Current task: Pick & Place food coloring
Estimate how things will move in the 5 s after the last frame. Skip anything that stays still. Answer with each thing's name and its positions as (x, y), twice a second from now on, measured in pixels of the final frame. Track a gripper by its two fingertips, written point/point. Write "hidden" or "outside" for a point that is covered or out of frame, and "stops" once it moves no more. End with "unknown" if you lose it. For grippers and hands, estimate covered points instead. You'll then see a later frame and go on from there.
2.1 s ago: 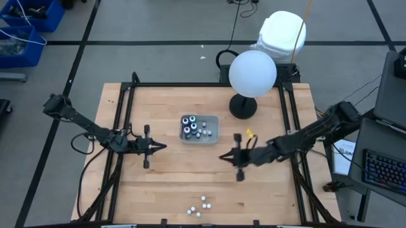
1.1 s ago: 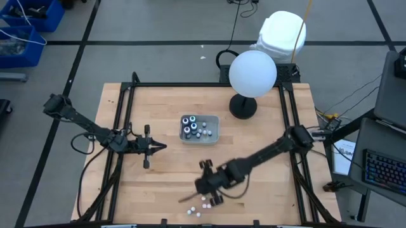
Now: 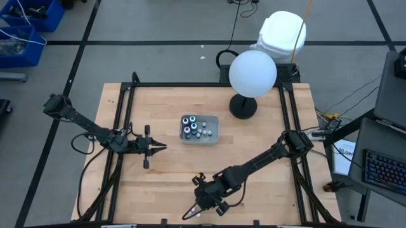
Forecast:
robot's right gripper: (205, 203)/(200, 197) (205, 199)/(201, 194) (204, 201)/(199, 196) (203, 203)/(198, 198) (202, 201)/(199, 199) (202, 201)/(200, 198) (203, 201)/(201, 196) (203, 200)/(201, 197) (200, 198)/(199, 196) (203, 154)/(202, 151) (207, 129)/(207, 127)

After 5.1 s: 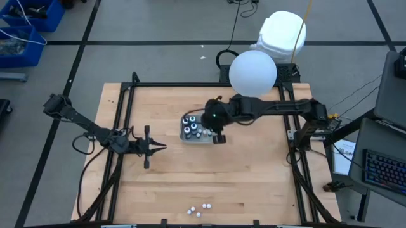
robot's right gripper: (206, 128)/(206, 125) (205, 128)/(205, 126) (205, 122)/(205, 120) (205, 124)/(206, 122) (206, 126)/(206, 124) (206, 128)/(206, 126) (206, 127)/(206, 123) (217, 124)/(217, 120) (245, 133)/(245, 133) (245, 143)/(245, 143) (246, 144)/(246, 144)

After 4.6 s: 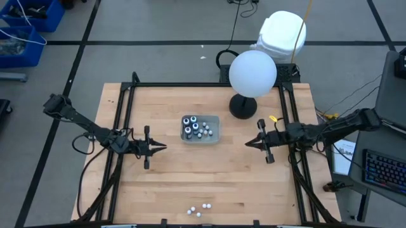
robot's left gripper: (167, 146)/(167, 148) (168, 141)/(168, 143) (168, 135)/(169, 137) (174, 150)/(174, 151) (199, 182)/(199, 184) (214, 206)/(214, 208) (208, 203)/(208, 213) (204, 200)/(205, 211) (203, 201)/(203, 211) (205, 200)/(206, 210) (206, 199)/(206, 210)

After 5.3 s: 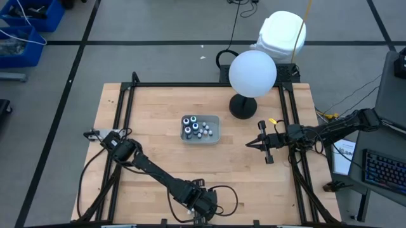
robot's left gripper: (206, 199)/(206, 209) (205, 201)/(206, 211) (205, 202)/(206, 211) (205, 206)/(205, 209) (204, 193)/(204, 197) (185, 162)/(185, 166) (171, 155)/(171, 158) (176, 145)/(177, 148) (195, 140)/(195, 143) (210, 131)/(209, 134) (211, 125)/(211, 128)

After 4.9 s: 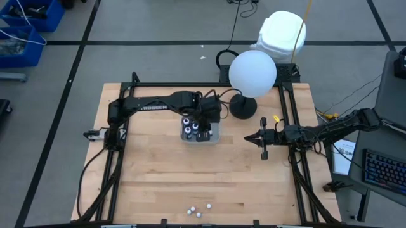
robot's left gripper: (209, 126)/(209, 129) (213, 117)/(214, 120) (214, 118)/(214, 121) (213, 120)/(213, 123) (213, 121)/(213, 124) (214, 121)/(214, 124) (214, 121)/(214, 124) (214, 121)/(214, 124) (214, 119)/(215, 125) (214, 116)/(214, 124) (189, 113)/(190, 113)

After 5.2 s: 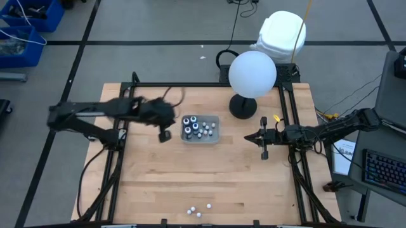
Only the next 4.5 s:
robot's left gripper: (177, 121)/(177, 121) (166, 128)/(166, 128) (167, 132)/(167, 133) (167, 133)/(167, 134) (167, 130)/(167, 131) (166, 129)/(167, 130) (167, 134)/(167, 134) (166, 128)/(166, 129) (167, 132)/(167, 132) (167, 132)/(167, 132)
robot's right gripper: (244, 137)/(244, 137) (244, 136)/(244, 136) (244, 136)/(244, 136) (243, 139)/(243, 139) (224, 162)/(224, 162) (205, 200)/(205, 200) (205, 211)/(203, 206) (202, 206)/(201, 200) (201, 205)/(200, 200) (207, 214)/(205, 205)

